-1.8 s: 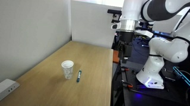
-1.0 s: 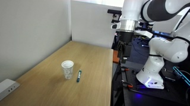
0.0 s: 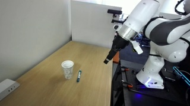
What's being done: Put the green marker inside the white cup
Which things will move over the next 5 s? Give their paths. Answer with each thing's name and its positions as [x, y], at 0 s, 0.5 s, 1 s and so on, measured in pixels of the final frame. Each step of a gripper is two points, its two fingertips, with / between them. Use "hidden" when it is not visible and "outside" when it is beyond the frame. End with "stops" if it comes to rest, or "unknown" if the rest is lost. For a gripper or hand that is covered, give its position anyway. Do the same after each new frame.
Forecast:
gripper: [108, 57]/[105, 62] [106, 54]/[100, 58] [105, 54]/[97, 56] [103, 55]/[94, 55] [100, 56]/[90, 54] [99, 56]/[89, 55] [99, 59]/[90, 58] [98, 63]/[89, 61] [96, 67]/[86, 65] [91, 69]/[82, 67] [88, 70]/[79, 68]

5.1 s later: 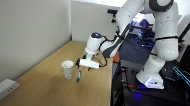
green marker: [79, 76] [79, 76] [79, 76] [79, 76] [79, 76] [79, 76] [79, 76] [78, 74] [80, 70] hidden hidden
gripper: [88, 70]/[78, 68] [87, 72]/[78, 71] [87, 74]/[78, 72] [86, 74]/[77, 72] [84, 74]/[76, 72] [82, 74]/[78, 73] [81, 74]/[79, 73] [80, 72]/[78, 72] [81, 68]/[79, 67] [84, 64]/[82, 64] [85, 61]/[83, 61]

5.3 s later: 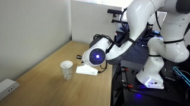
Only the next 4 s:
green marker: hidden [82, 57] [80, 55] [76, 54] [72, 54] [69, 56] [66, 68] [67, 72] hidden
gripper: [85, 59]/[83, 59] [83, 56]/[81, 55] [81, 53]/[79, 53] [77, 52]/[75, 52] [73, 52]/[71, 52] [70, 54]/[68, 54] [70, 56]/[65, 56] [73, 56]/[62, 56] [73, 52]/[61, 52]

